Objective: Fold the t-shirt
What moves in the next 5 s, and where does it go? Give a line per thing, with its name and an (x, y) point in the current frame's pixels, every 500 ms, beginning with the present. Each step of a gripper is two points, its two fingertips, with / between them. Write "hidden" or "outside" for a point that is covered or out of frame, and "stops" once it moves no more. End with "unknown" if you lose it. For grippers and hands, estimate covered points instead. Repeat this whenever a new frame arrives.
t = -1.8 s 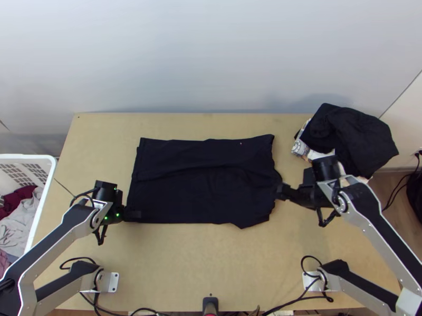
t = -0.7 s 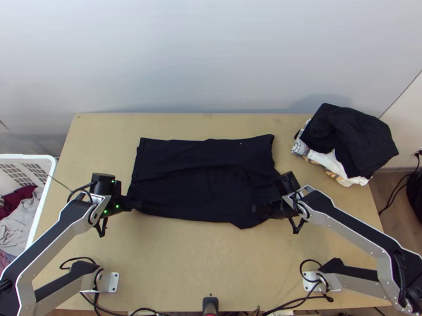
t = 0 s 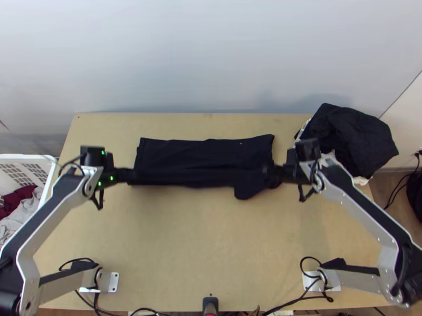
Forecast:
dark navy t-shirt: (207, 165) (206, 155) (208, 153) (208, 153) (209, 153) (210, 153) (212, 148) (213, 142) (226, 143) (240, 145) (245, 149)
robot's left gripper: (126, 175)/(126, 175) (129, 139)/(129, 139) (137, 136)/(140, 135) (130, 147)/(149, 144) (136, 157)/(155, 155) (145, 161)/(156, 161) (152, 147)/(153, 147) (166, 119)/(167, 119) (190, 117)/(191, 117) (226, 119)/(227, 119) (256, 140)/(257, 140)
robot's right gripper: (267, 173)/(267, 173) (265, 143)/(265, 143) (264, 139)/(265, 140) (256, 131)/(274, 139) (241, 131)/(261, 137) (228, 139)/(249, 142) (219, 148)/(239, 151) (221, 157)/(240, 160) (236, 142)/(254, 148) (269, 129)/(286, 140) (288, 134)/(304, 148)

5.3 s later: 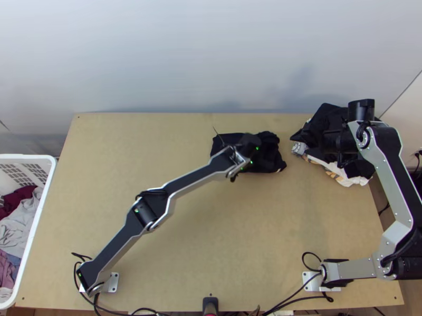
dark navy t-shirt: (248, 152) (248, 152) (247, 153) (248, 153) (248, 153) (248, 153) (248, 153) (248, 153) (248, 151) (250, 141) (271, 115)
robot's left gripper: (262, 152)/(263, 153) (257, 136)/(277, 144) (207, 106)/(232, 109) (166, 120)/(191, 122) (140, 128)/(165, 128) (126, 134)/(150, 133) (124, 138)/(149, 136) (124, 139)/(148, 137) (124, 138)/(148, 137) (124, 136)/(149, 134) (124, 134)/(149, 133)
robot's right gripper: (289, 137)/(305, 151) (290, 140)/(306, 154) (254, 137)/(272, 147) (256, 147)/(274, 155) (254, 145)/(276, 145) (246, 166)/(264, 149) (242, 179)/(252, 159) (243, 174)/(252, 154) (243, 159)/(246, 154) (247, 141)/(249, 139) (266, 112)/(269, 110)

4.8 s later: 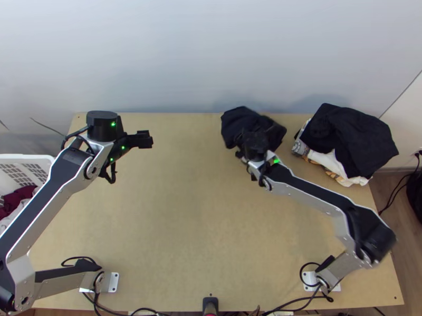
dark navy t-shirt: (253, 130) (319, 94) (392, 94) (386, 125) (371, 130) stops
robot's left gripper: (125, 134)/(149, 132) (123, 136)/(148, 135) (126, 142)/(151, 141) (118, 144)/(142, 143) (112, 144)/(137, 142) (115, 144)/(140, 142) (116, 146)/(141, 144) (119, 152)/(143, 150) (113, 148)/(138, 146) (83, 149)/(109, 143) (71, 182)/(98, 177)
robot's right gripper: (254, 123)/(256, 121) (326, 85)/(330, 84) outside (391, 116)/(395, 117) (365, 116)/(369, 116) (342, 126)/(368, 129) (357, 88)/(390, 95) (344, 122)/(369, 128) (344, 121)/(370, 127) (341, 108)/(373, 114) (307, 164)/(337, 164)

